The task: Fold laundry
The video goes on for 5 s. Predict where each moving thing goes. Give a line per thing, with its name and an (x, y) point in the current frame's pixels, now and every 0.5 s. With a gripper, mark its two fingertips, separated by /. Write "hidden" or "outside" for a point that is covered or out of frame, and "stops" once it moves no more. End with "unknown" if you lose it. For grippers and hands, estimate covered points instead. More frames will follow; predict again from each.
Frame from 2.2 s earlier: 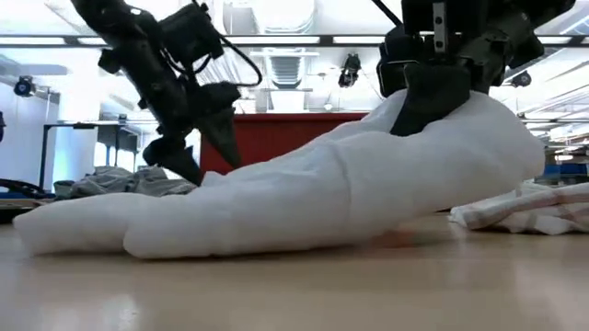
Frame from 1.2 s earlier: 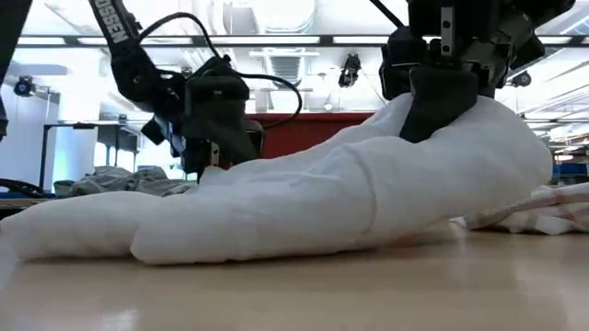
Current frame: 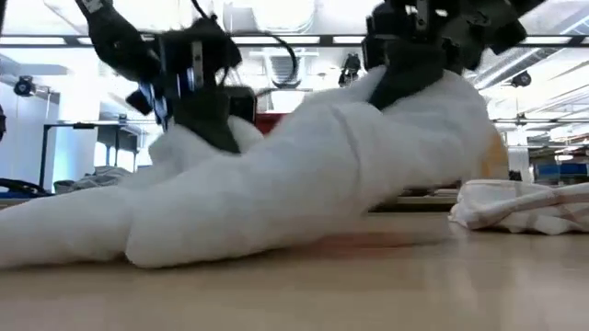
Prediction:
white folded garment: (262, 179) (210, 103) (182, 101) (154, 134) (140, 152) (136, 163) (139, 167) (141, 171) (143, 175) stops
grey-blue folded garment: (140, 188) (140, 188) (140, 188) (141, 191) (142, 194) (144, 197) stops
left gripper: (233, 151)/(240, 154) (181, 51)/(186, 53) (170, 68)/(172, 72) (154, 104)/(156, 107) (135, 132)/(138, 136) (129, 152)/(131, 157) (130, 153)/(145, 155) (130, 154)/(160, 153) (128, 160)/(169, 157) (122, 182)/(163, 176) (155, 176)/(185, 166)
right gripper: (371, 108)/(377, 102) (302, 42)/(308, 40) (244, 63)/(251, 62) (214, 111)/(220, 112) (203, 145)/(213, 147) (208, 156)/(230, 167) (202, 143)/(232, 159) (197, 131)/(234, 151) (195, 122)/(239, 147) (215, 129)/(265, 154) (267, 133)/(315, 133)

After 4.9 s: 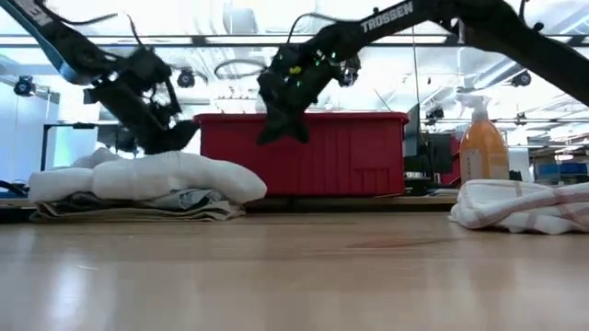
white folded garment: (147, 177) (147, 177) (170, 170) (198, 161) (221, 154) (221, 154) (219, 155) (208, 152) (197, 147) (190, 140) (188, 139)
grey-blue folded garment: (147, 198) (150, 198) (170, 198) (194, 199) (214, 200) (214, 200) (215, 199) (215, 199) (212, 197) (208, 191) (204, 191)
dark folded garment: (131, 205) (129, 206) (139, 209) (151, 212) (161, 215) (161, 215) (161, 215) (161, 215) (158, 215) (154, 211) (151, 211)
khaki folded garment: (139, 212) (141, 214) (159, 222) (182, 232) (200, 240) (200, 240) (200, 240) (201, 242) (197, 239) (195, 234) (190, 234)
left gripper: (152, 173)/(181, 162) (167, 188)/(199, 180) (180, 155)/(223, 150) (191, 110)/(248, 108) (191, 85)/(253, 74) (177, 124)/(207, 124) (161, 165)/(184, 161) (175, 175)/(189, 158) (173, 173)/(184, 156) (182, 161)/(198, 140) (201, 115)/(221, 94)
right gripper: (257, 143)/(305, 143) (309, 91)/(356, 94) (358, 58)/(397, 78) (407, 30)/(435, 71) (447, 14)/(469, 75) (433, 64)/(494, 150) (341, 134)/(426, 252) (297, 146)/(366, 245) (279, 137)/(331, 235) (262, 117)/(313, 212) (259, 120)/(308, 215)

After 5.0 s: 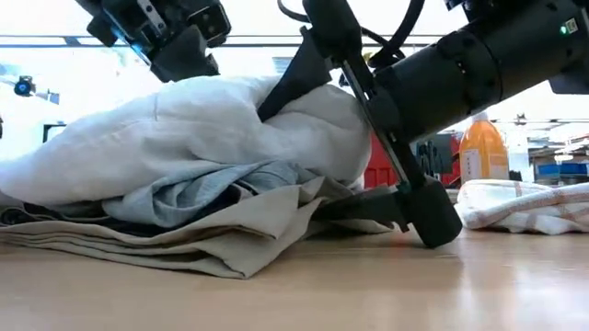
white folded garment: (188, 139) (186, 138) (184, 137) (184, 143) (184, 141) (184, 141) (183, 148) (184, 151) (183, 155) stops
grey-blue folded garment: (204, 191) (202, 190) (201, 190) (199, 192) (199, 192) (199, 192) (191, 194) (192, 196) stops
dark folded garment: (151, 211) (147, 211) (146, 210) (144, 212) (144, 212) (144, 212) (139, 212) stops
khaki folded garment: (190, 234) (187, 234) (185, 233) (184, 233) (184, 234) (184, 234) (181, 232) stops
left gripper: (201, 115)/(221, 94) (216, 92)/(248, 68) (214, 112)/(237, 89) (206, 151)/(225, 132) (221, 122)/(245, 102) (232, 99)/(263, 86) (252, 123)/(254, 112) (248, 86)/(248, 73) (207, 57)/(222, 37) (148, 104)/(180, 82) (90, 151)/(137, 127)
right gripper: (259, 120)/(308, 215) (257, 118)/(306, 213) (255, 114)/(303, 209) (255, 113)/(302, 208) (255, 113)/(302, 208) (255, 113)/(302, 208) (245, 104)/(290, 198) (252, 113)/(292, 205) (253, 126)/(296, 218) (250, 127)/(294, 218) (246, 127)/(292, 219)

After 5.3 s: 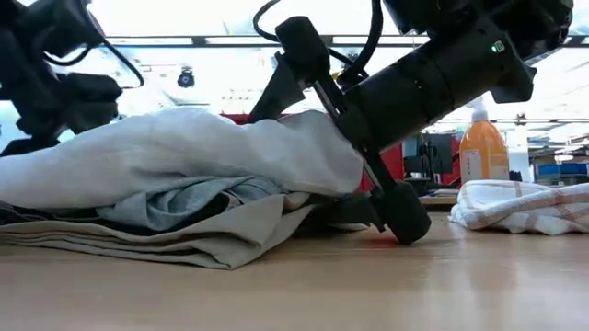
white folded garment: (179, 156) (179, 157) (177, 155) (177, 154) (172, 147) (181, 103) (205, 50) (259, 32) (293, 39) (299, 52) (300, 65)
grey-blue folded garment: (192, 200) (193, 202) (198, 202) (199, 201) (197, 195) (214, 147) (247, 93) (289, 67) (308, 67) (309, 77) (307, 87)
dark folded garment: (138, 215) (140, 217) (144, 217) (144, 217) (143, 210) (167, 165) (208, 109) (264, 81) (298, 82) (303, 90) (301, 98)
khaki folded garment: (177, 234) (178, 235) (179, 237) (179, 237) (180, 234) (197, 182) (225, 119) (276, 88) (303, 88) (306, 96) (305, 104)
left gripper: (55, 179)/(112, 154) (83, 198)/(133, 179) (102, 202)/(145, 172) (110, 202)/(140, 165) (105, 180)/(122, 154) (104, 133)/(115, 114) (123, 79)/(130, 63) (199, 47)/(206, 32) (255, 53)/(259, 38) (272, 63)/(276, 49) (280, 72)/(285, 59)
right gripper: (244, 128)/(291, 219) (241, 127)/(290, 219) (237, 124)/(289, 218) (236, 122)/(289, 218) (246, 130)/(282, 200) (268, 99)/(291, 147) (298, 55)/(311, 86) (325, 28)/(335, 50) (334, 33)/(342, 50) (330, 46)/(336, 60) (324, 59)/(329, 71)

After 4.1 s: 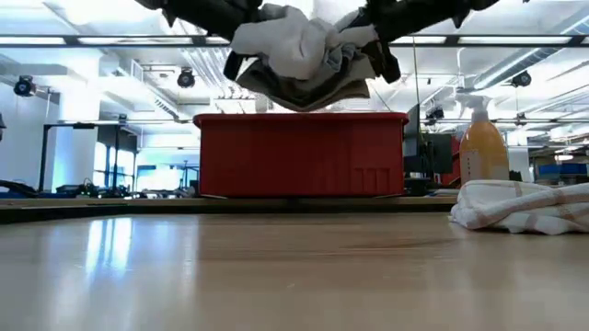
white folded garment: (299, 41) (299, 54) (300, 68) (300, 75) hidden hidden (299, 103) hidden hidden hidden hidden
grey-blue folded garment: (311, 68) (309, 79) (307, 89) (306, 96) hidden hidden hidden hidden hidden hidden hidden
dark folded garment: (304, 84) (302, 92) (301, 100) (300, 105) hidden hidden hidden hidden hidden hidden hidden
khaki folded garment: (307, 89) (306, 97) (305, 105) (304, 110) hidden hidden hidden hidden hidden hidden hidden
left gripper: (265, 55)/(269, 40) (274, 64)/(278, 51) (282, 74)/(287, 61) (284, 88)/(290, 77) (276, 111)/(285, 103) (268, 121)/(279, 114) (259, 114)/(274, 106) (237, 105)/(256, 98) (227, 120)/(253, 111) (216, 126)/(251, 115) (219, 99)/(260, 87)
right gripper: (335, 35)/(342, 52) (329, 48)/(335, 62) (322, 62)/(327, 73) (322, 79)/(327, 89) (330, 103)/(337, 111) (335, 112)/(344, 120) (333, 98)/(349, 110) (341, 99)/(362, 107) (339, 114)/(366, 121) (344, 110)/(381, 116) (344, 93)/(380, 101)

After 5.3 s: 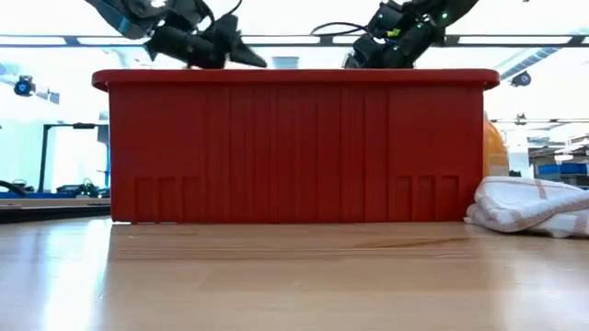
left gripper: (223, 78)/(267, 66) (219, 111)/(262, 101) (212, 128)/(251, 117) (189, 80)/(220, 59) (166, 32)/(189, 0) (163, 32)/(156, 5) (161, 32)/(124, 9) (151, 44)/(113, 29) (146, 53)/(116, 33) (136, 56)/(129, 20) (117, 53)/(118, 13)
right gripper: (342, 81)/(377, 92) (339, 107)/(377, 116) (342, 117)/(380, 126) (371, 59)/(396, 73) (400, 0)/(412, 20) outside outside outside (532, 4)/(495, 51) (532, 7)/(500, 64) (514, 7)/(495, 78)

